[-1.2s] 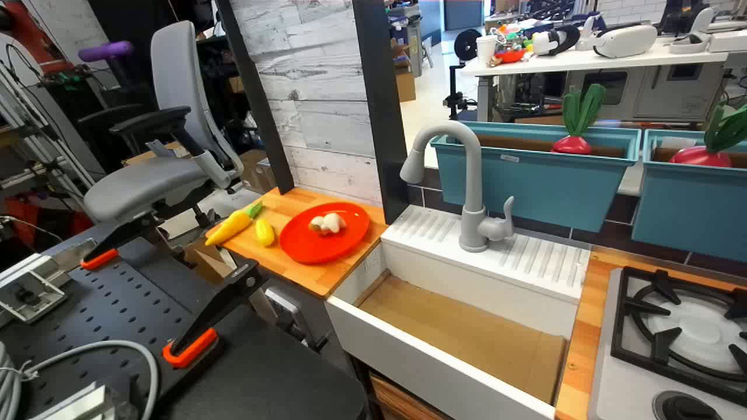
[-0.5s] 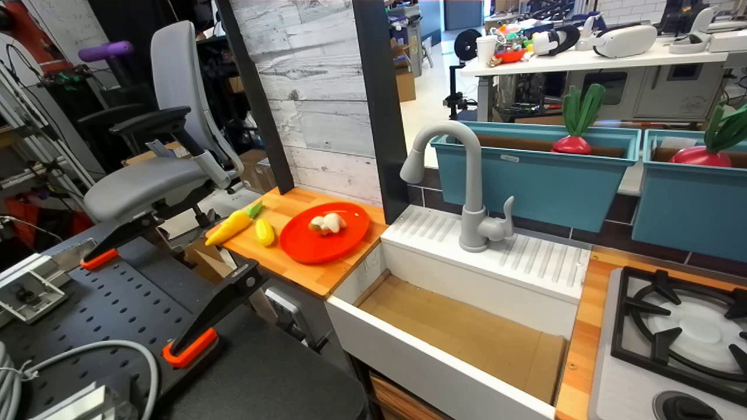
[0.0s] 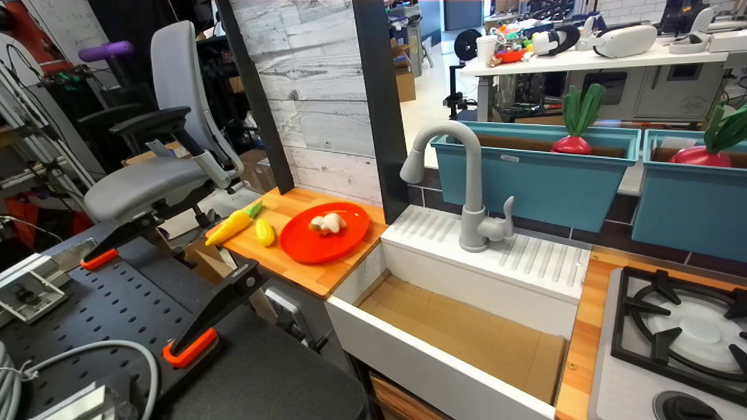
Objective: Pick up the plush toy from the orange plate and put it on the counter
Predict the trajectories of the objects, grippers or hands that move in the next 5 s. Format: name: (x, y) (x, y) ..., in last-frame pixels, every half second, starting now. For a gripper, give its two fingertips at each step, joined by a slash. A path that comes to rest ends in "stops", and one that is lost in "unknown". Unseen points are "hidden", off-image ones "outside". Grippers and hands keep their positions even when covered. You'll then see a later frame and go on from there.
small white plush toy: (328, 223) (328, 223) (328, 223) (328, 223) (328, 223) (327, 222) (327, 220) (325, 213) (313, 193) (284, 180) (266, 188)
gripper: outside outside (235, 69)/(202, 68) (283, 149)/(251, 140) (312, 195)/(286, 182) (329, 223)/(308, 209) (341, 228)/(329, 219) (338, 221)/(335, 219) (329, 197)/(326, 195) (298, 178)/(295, 177) (278, 189)/(274, 188)

